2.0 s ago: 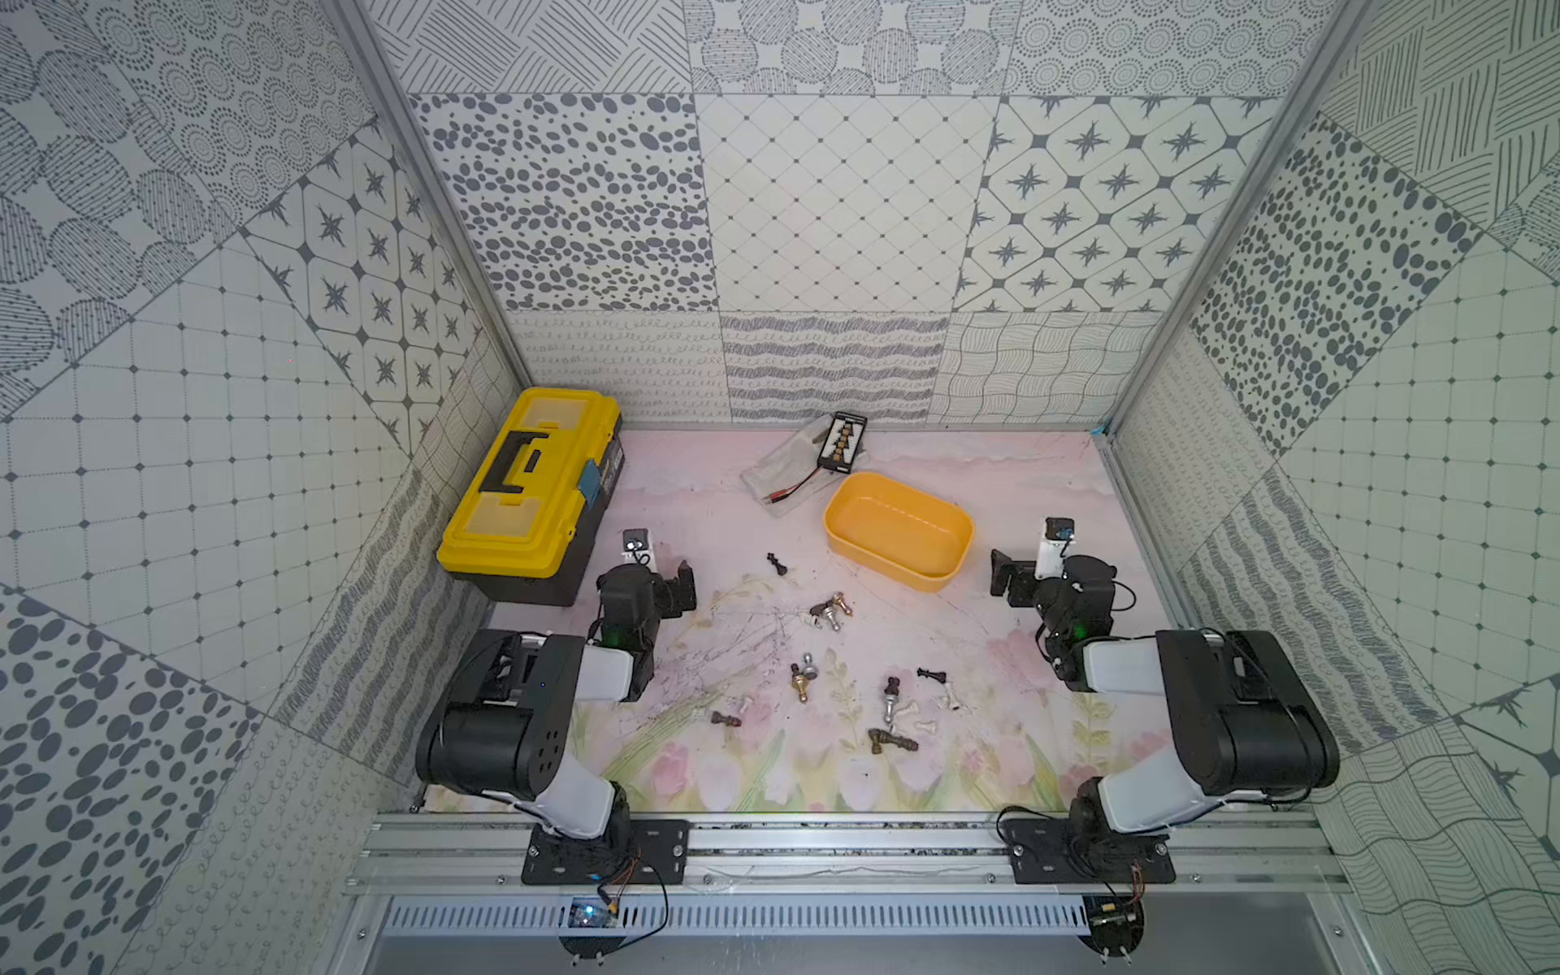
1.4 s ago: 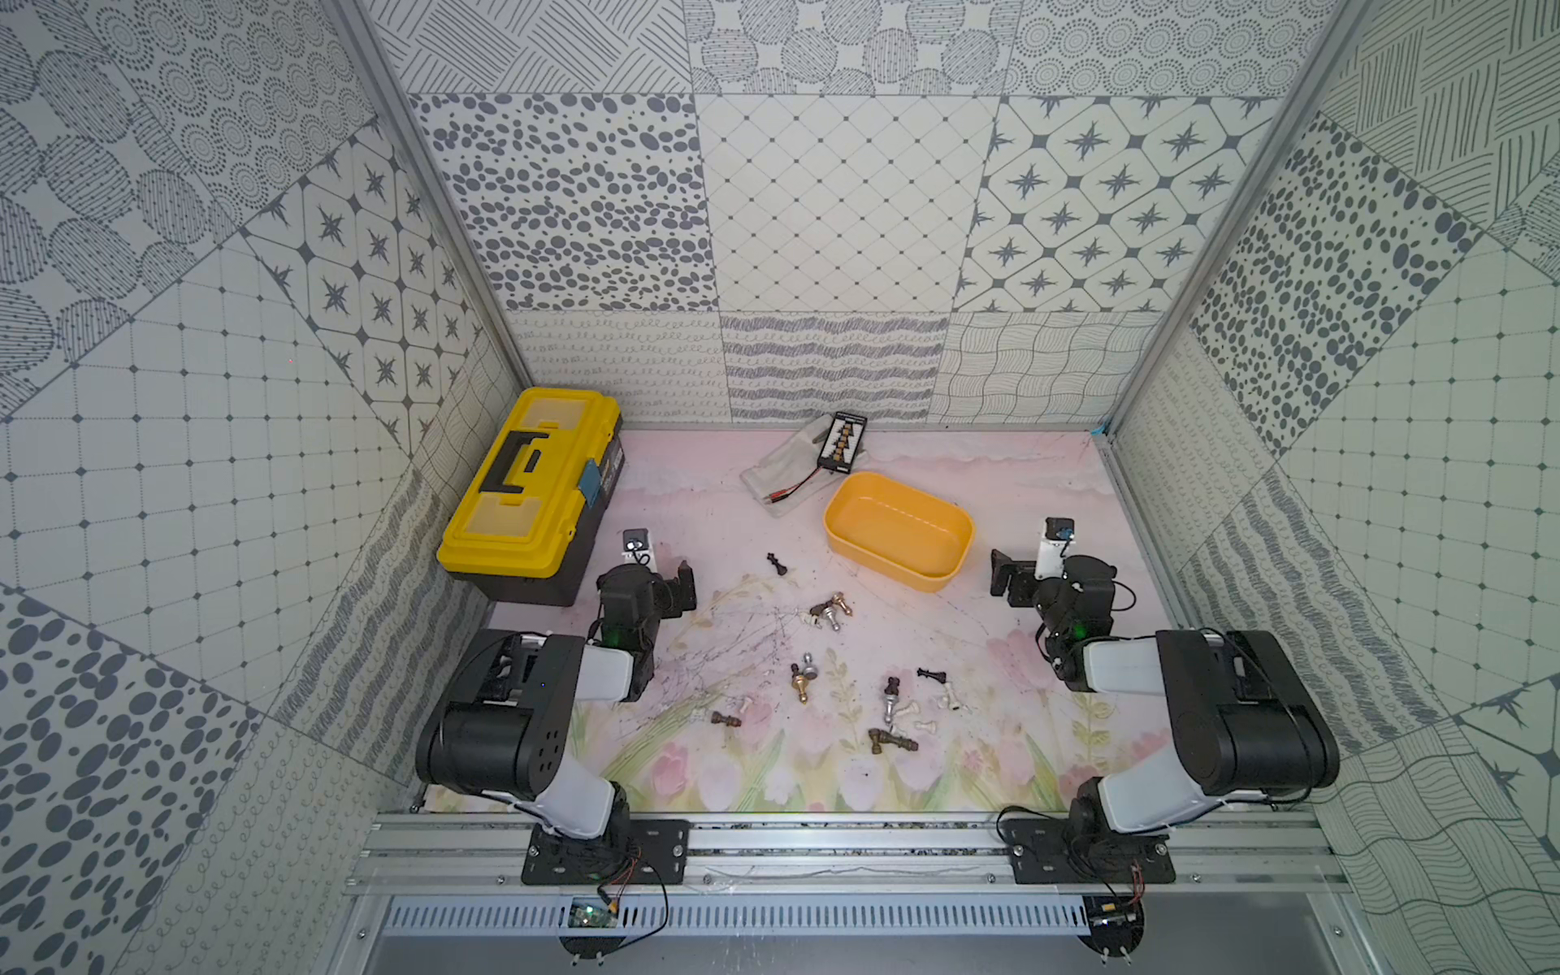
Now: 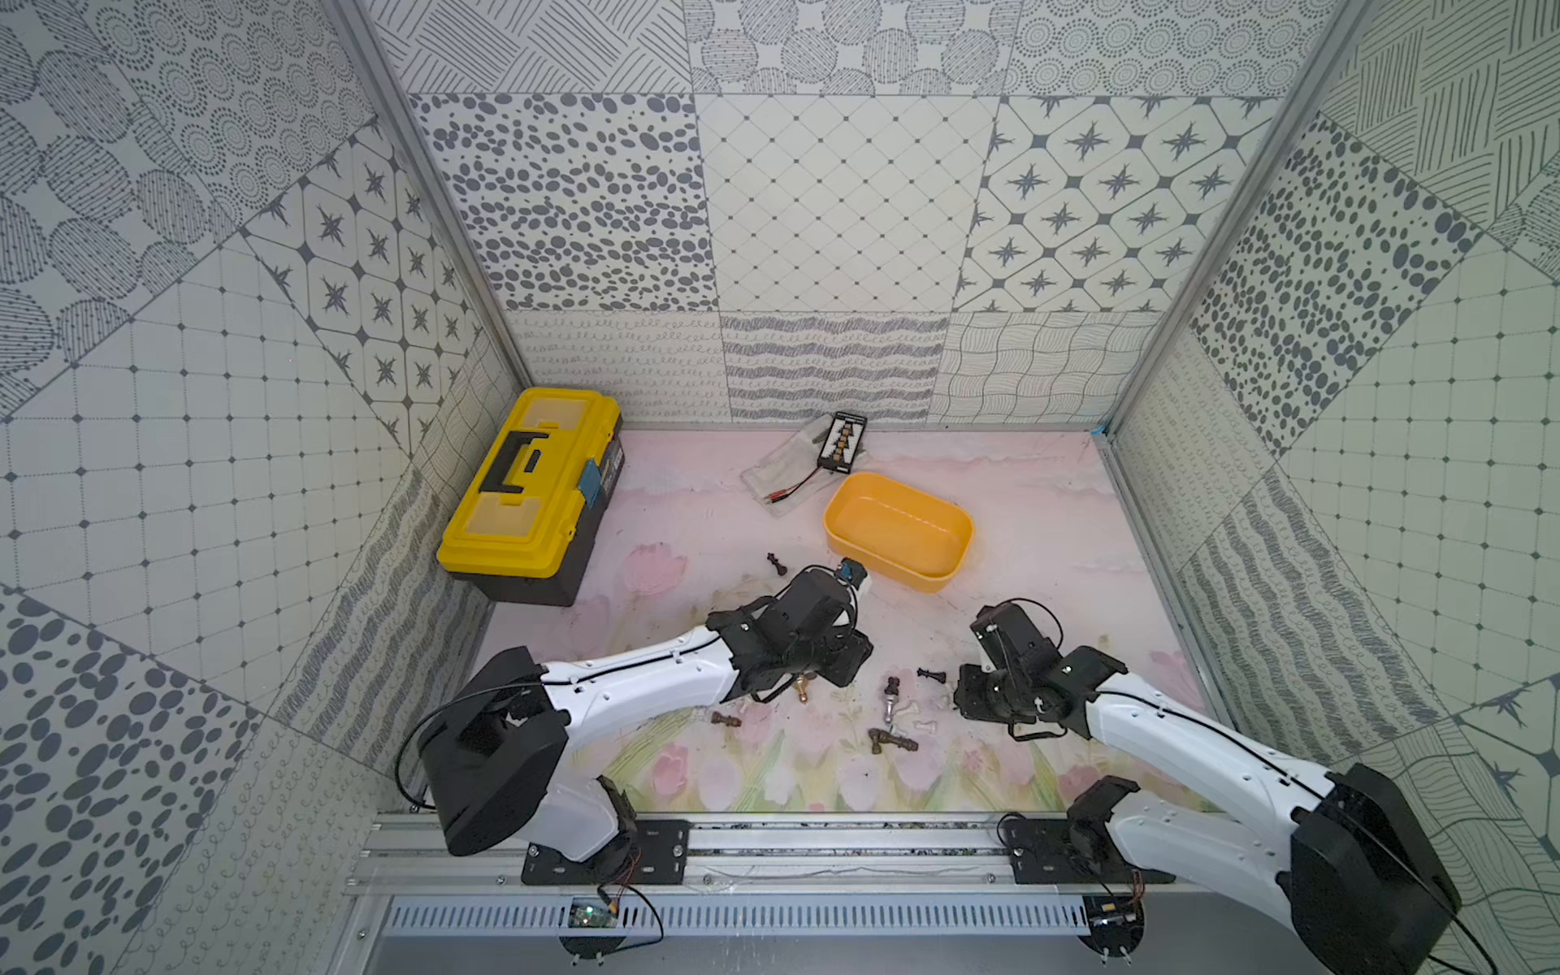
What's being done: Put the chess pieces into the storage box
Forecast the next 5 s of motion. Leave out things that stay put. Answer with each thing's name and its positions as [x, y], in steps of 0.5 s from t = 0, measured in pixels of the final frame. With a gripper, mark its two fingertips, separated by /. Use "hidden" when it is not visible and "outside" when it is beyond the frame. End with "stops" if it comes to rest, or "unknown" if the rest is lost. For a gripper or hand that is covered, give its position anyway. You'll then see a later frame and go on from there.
robot's left gripper: [847, 636]/[869, 648] [853, 644]/[875, 656] [853, 647]/[875, 660] [852, 647]/[876, 661] [851, 648]/[876, 662] [854, 646]/[878, 661] [851, 649]/[876, 663] [854, 630]/[879, 644] [859, 611]/[885, 626] [866, 607]/[891, 622] [871, 602]/[897, 618]
robot's right gripper: [955, 699]/[969, 701] [948, 702]/[966, 704] [952, 706]/[966, 708] [952, 707]/[968, 709] [959, 710]/[970, 712] [955, 707]/[973, 709] [959, 702]/[970, 703] [941, 610]/[952, 611] [939, 524]/[949, 526] stops

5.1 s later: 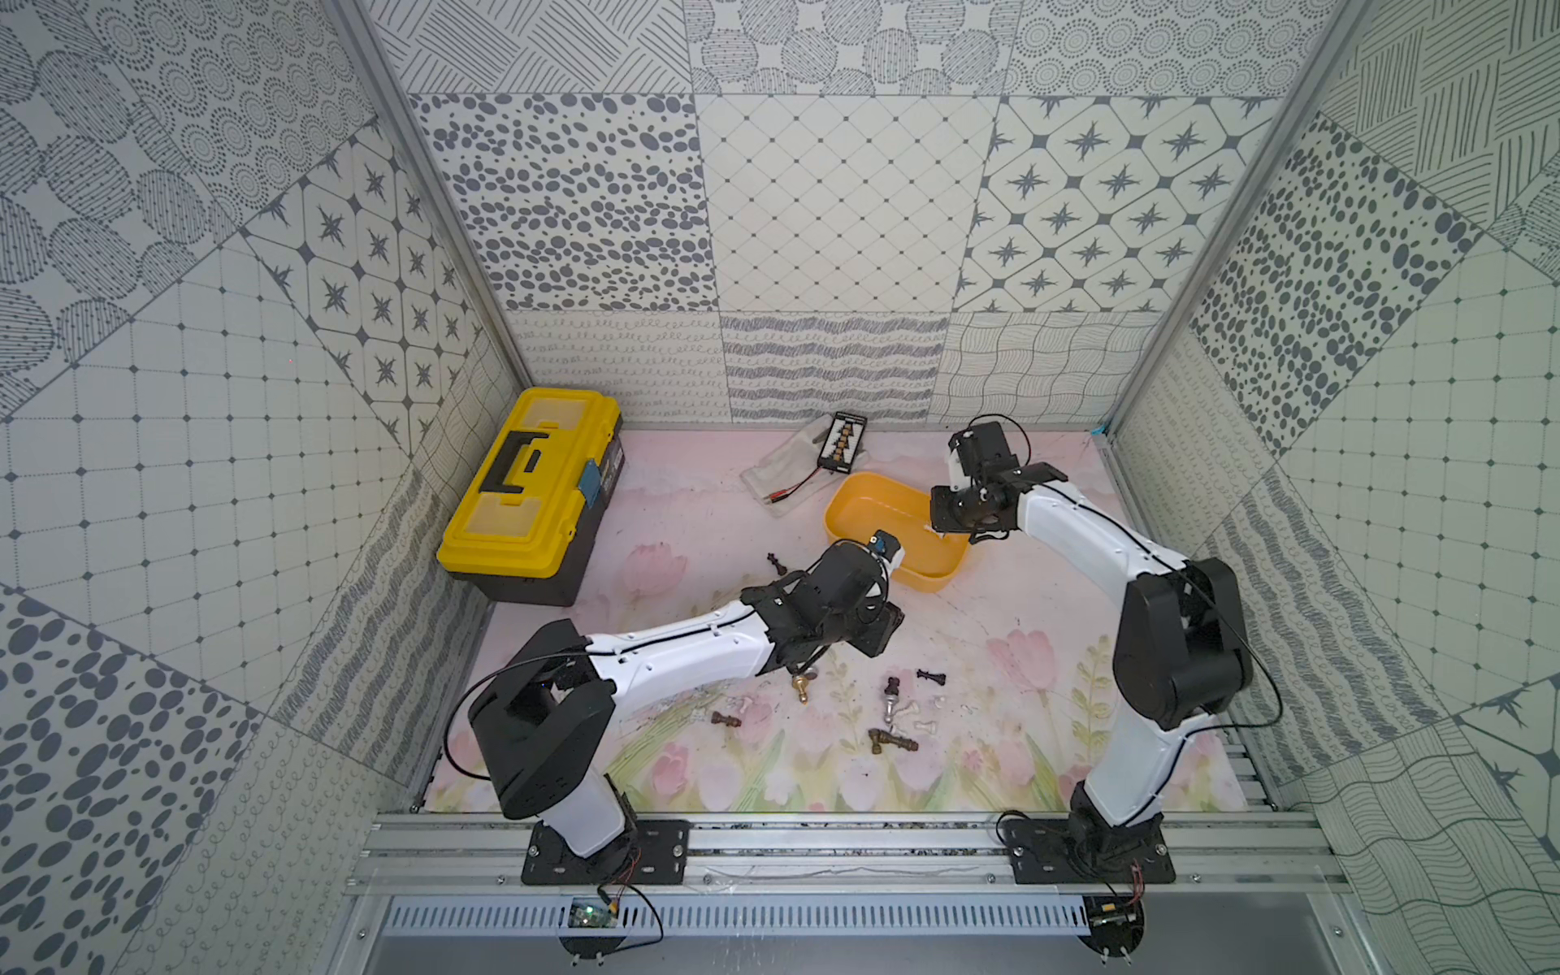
black chess piece: [931, 675] [931, 675] [931, 675] hidden hidden hidden [938, 642] [937, 658] [936, 668] hidden hidden
robot's left gripper: [876, 602]/[901, 618] [901, 636]/[921, 653] [924, 671]/[934, 693] [930, 682]/[936, 701] [950, 711]/[953, 723] [954, 708]/[955, 714] [958, 533]/[962, 537] [930, 508]/[941, 514] [910, 521]/[924, 530] [839, 601]/[854, 609] [826, 606]/[842, 613]
robot's right gripper: [932, 517]/[948, 518] [970, 581]/[987, 583] [999, 570]/[1017, 573] [998, 571]/[1015, 574] [996, 578]/[1012, 582] [997, 588]/[1014, 591] [1004, 575]/[1022, 580] [993, 574]/[1011, 579] [956, 621]/[977, 626] [925, 685]/[948, 683] [912, 709]/[932, 704]

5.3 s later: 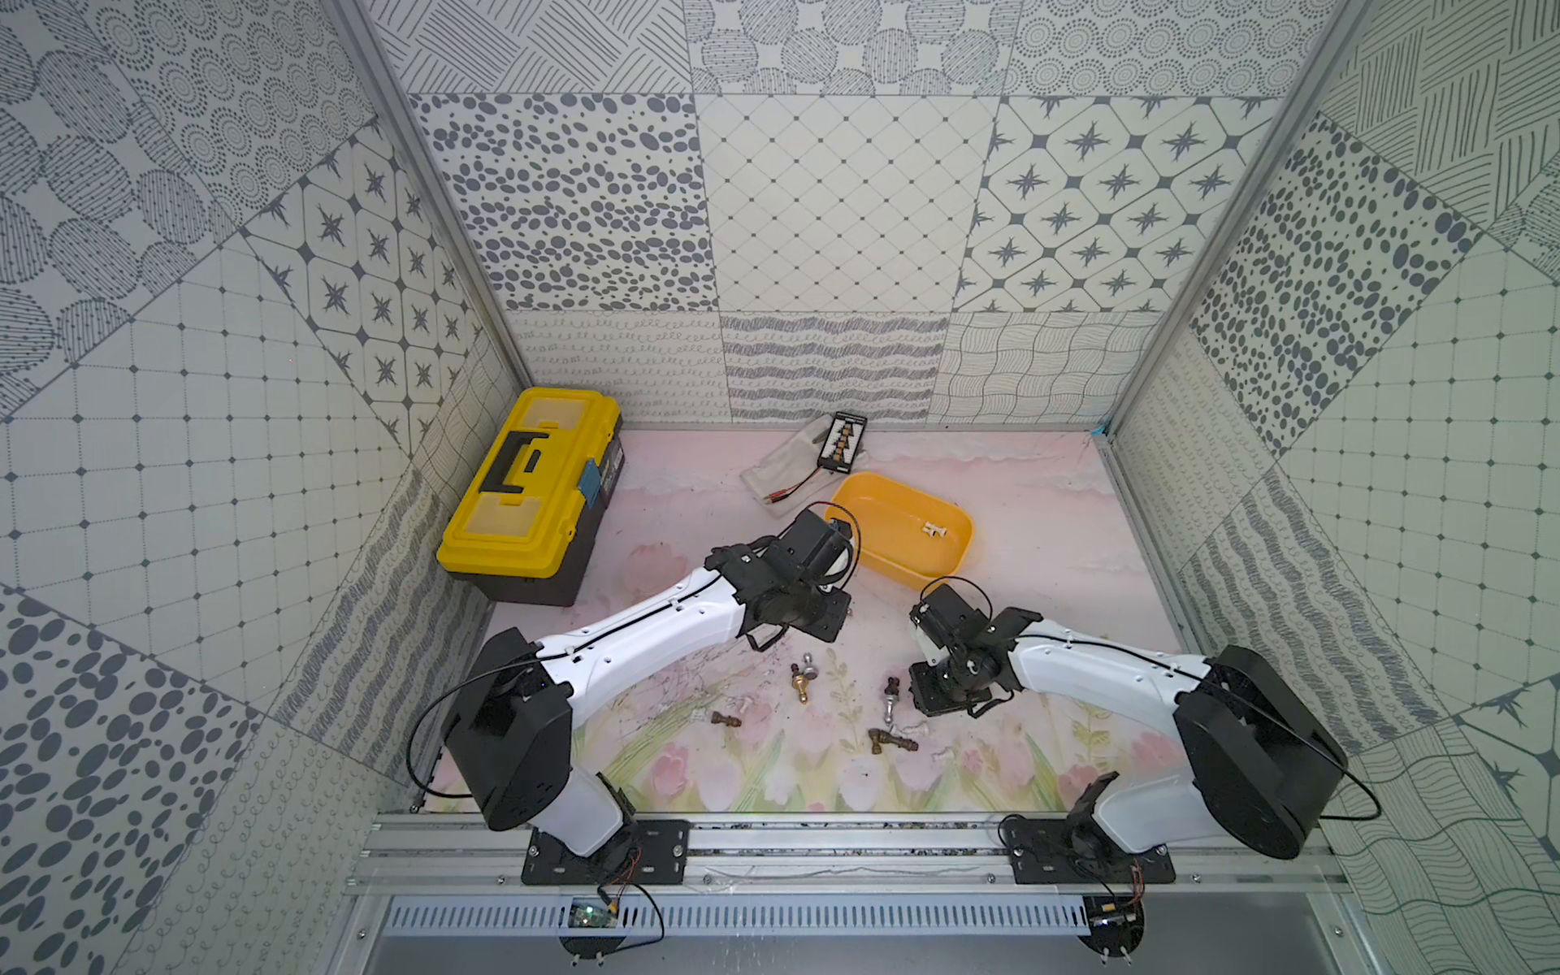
robot's left gripper: [825, 609]/[841, 616] [827, 611]/[842, 617] [827, 615]/[840, 622] [818, 621]/[831, 629] [830, 659]/[846, 673] [853, 738]/[866, 758] [889, 773]/[900, 792] [923, 788]/[937, 815] [937, 782]/[956, 819] [938, 761]/[962, 790] [930, 742]/[958, 764]
robot's right gripper: [917, 704]/[931, 701] [921, 678]/[928, 678] [922, 614]/[928, 615] [912, 527]/[917, 528] [893, 517]/[908, 518] [923, 550]/[944, 550] [959, 618]/[979, 619] [963, 622]/[983, 624] [971, 616]/[991, 619] stops

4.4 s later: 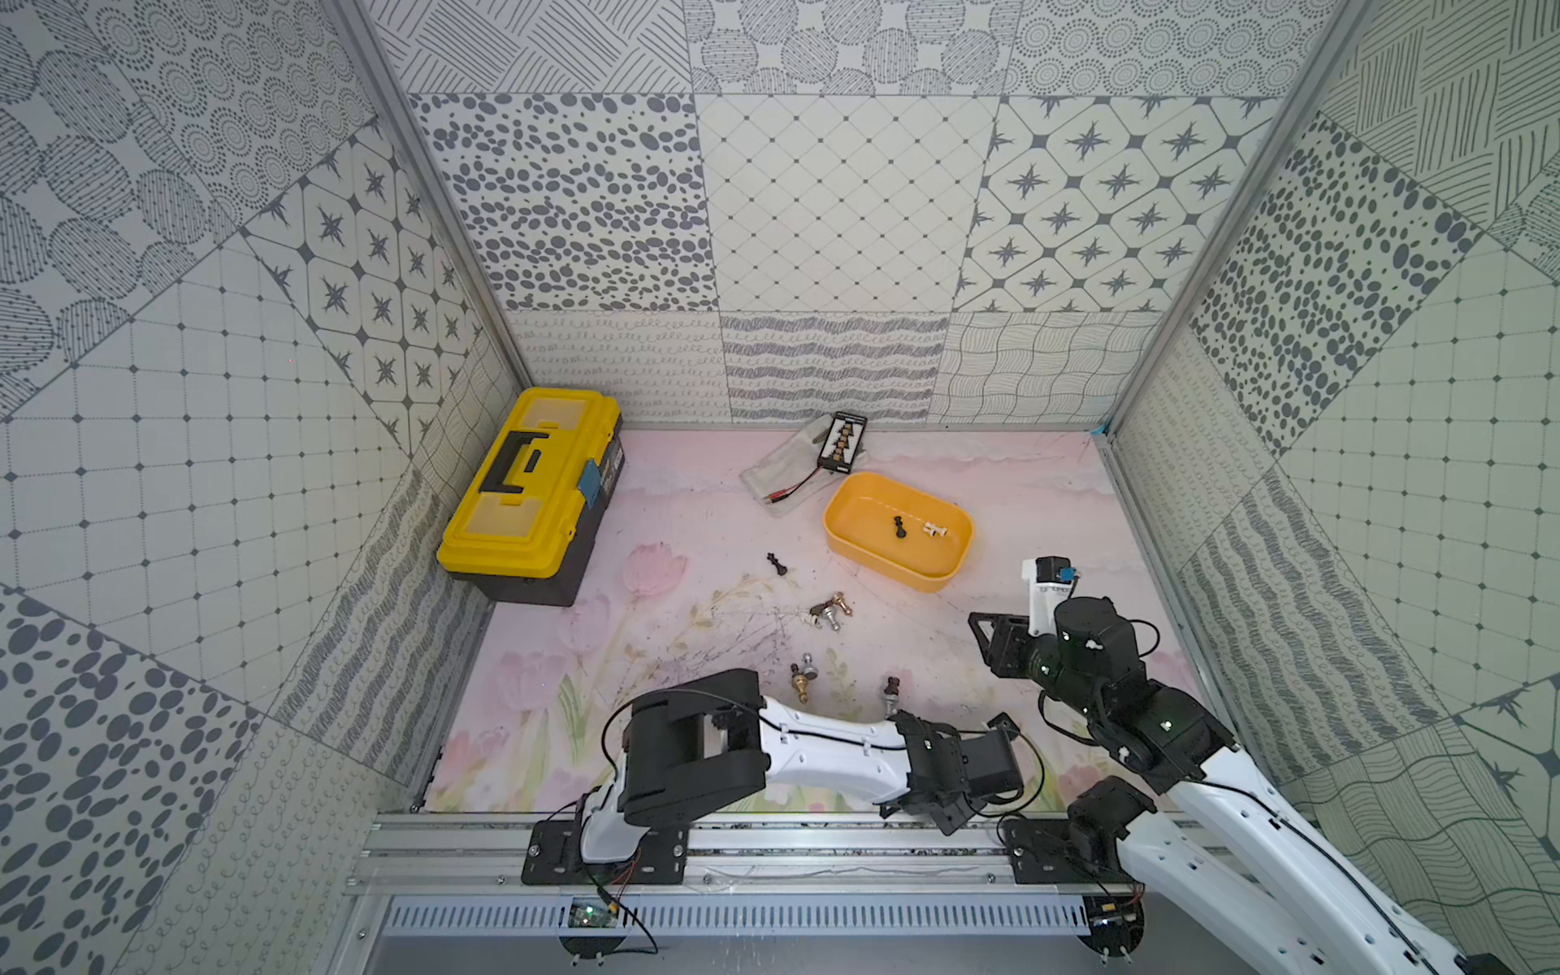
robot's left gripper: [941, 769]/[964, 801] [929, 746]/[957, 768] [960, 754]/[987, 780] [1010, 773]/[1031, 807] [993, 775]/[1010, 811] [1006, 790]/[1022, 825] [999, 781]/[1011, 809] [1005, 772]/[1013, 789] [1000, 760]/[1006, 771] [988, 672]/[995, 681] [946, 545]/[954, 550]
robot's right gripper: [971, 617]/[991, 619] [976, 618]/[996, 620] [1022, 615]/[1040, 626] [1031, 614]/[1048, 625] [1027, 616]/[1044, 625] [1023, 618]/[1039, 627] [1032, 615]/[1049, 622] [1043, 602]/[1062, 608] [1038, 582]/[1057, 589] [1044, 531]/[1063, 540] [1049, 517]/[1067, 526]

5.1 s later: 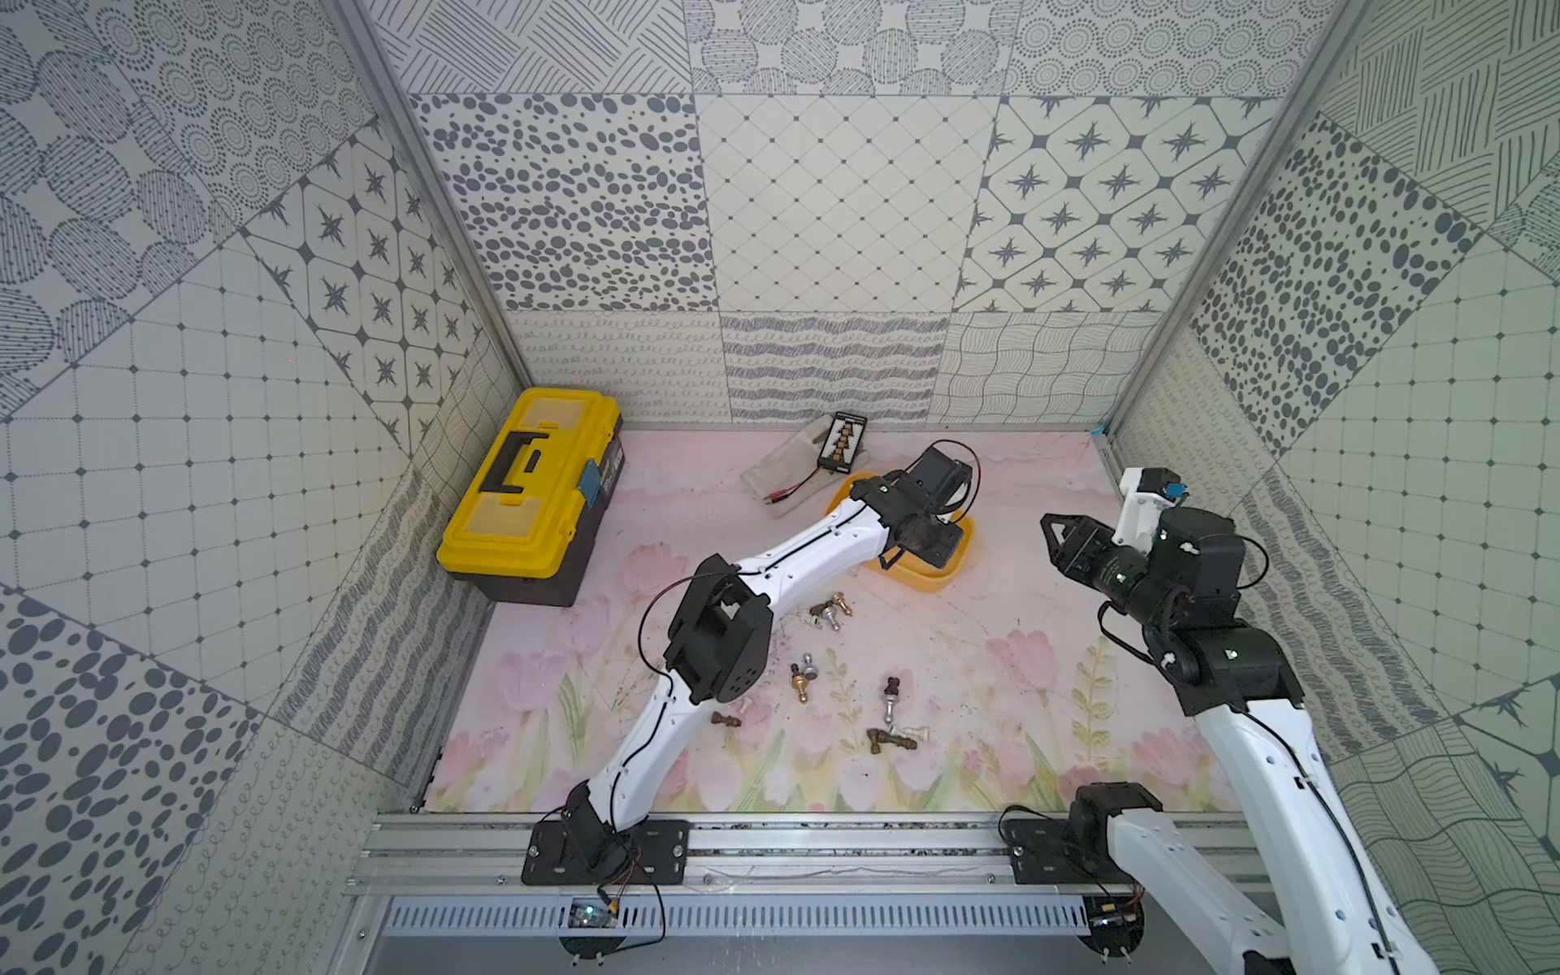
robot's left gripper: [939, 542]/[947, 546] [921, 547]/[937, 556] [912, 529]/[933, 541] [836, 618]/[855, 627] [854, 677]/[873, 687] [851, 688]/[870, 699] [847, 689]/[866, 700] [843, 675]/[863, 686] [836, 672]/[855, 683] [825, 651]/[845, 660] [816, 639]/[835, 647]
robot's right gripper: [1045, 518]/[1064, 527] [1034, 516]/[1052, 525] [956, 579]/[978, 582] [927, 704]/[950, 703] [919, 721]/[938, 722] [921, 734]/[940, 734] [915, 736]/[932, 737] [927, 738]/[937, 738] [929, 730]/[938, 730] [942, 713]/[945, 713] [931, 625]/[932, 625]

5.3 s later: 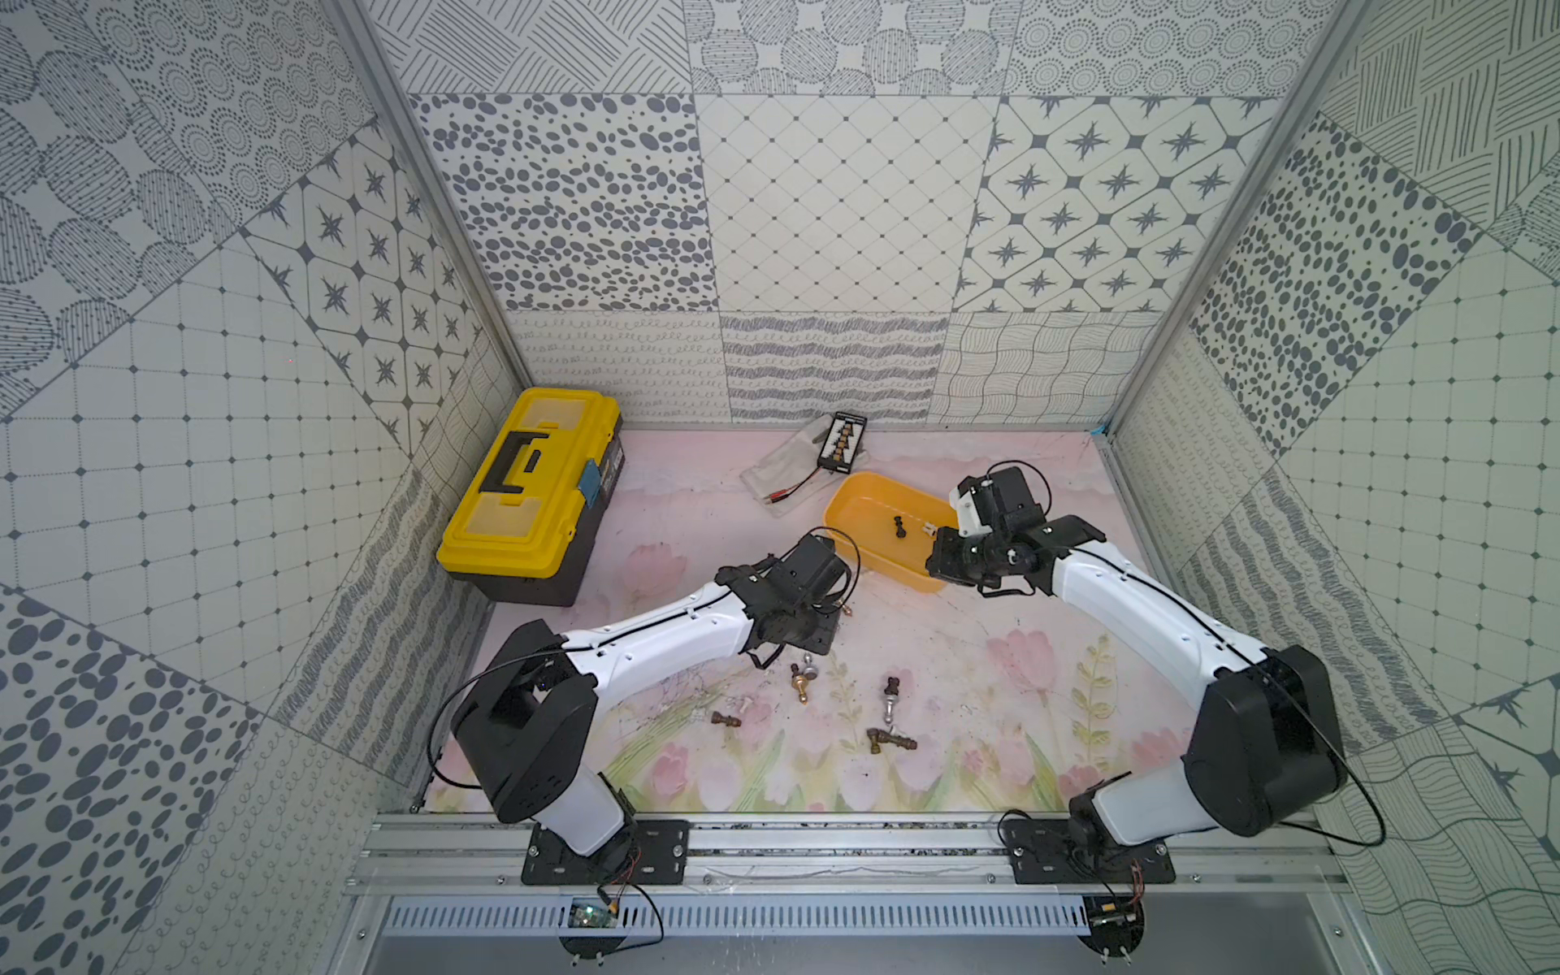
small dark chess piece: hidden [831, 602] [831, 602] [831, 602] [831, 602] [831, 602] [830, 598] [836, 574] [854, 555] [870, 546] [870, 541]
robot's left gripper: [807, 622]/[826, 628] [797, 612]/[817, 618] [834, 587]/[855, 591] [849, 574]/[870, 577] [843, 581]/[863, 585] [843, 583]/[855, 586] [842, 584]/[852, 587] [849, 557]/[859, 560] [890, 518]/[900, 521] [892, 523]/[901, 526] [889, 504]/[912, 513]
robot's right gripper: [927, 565]/[928, 566] [909, 594]/[928, 598] [906, 577]/[925, 581] [924, 583]/[942, 587] [927, 582]/[944, 586] [927, 586]/[945, 591] [935, 577]/[952, 582] [945, 569]/[962, 573] [958, 567]/[976, 572] [959, 575]/[977, 580] [967, 584]/[985, 589]

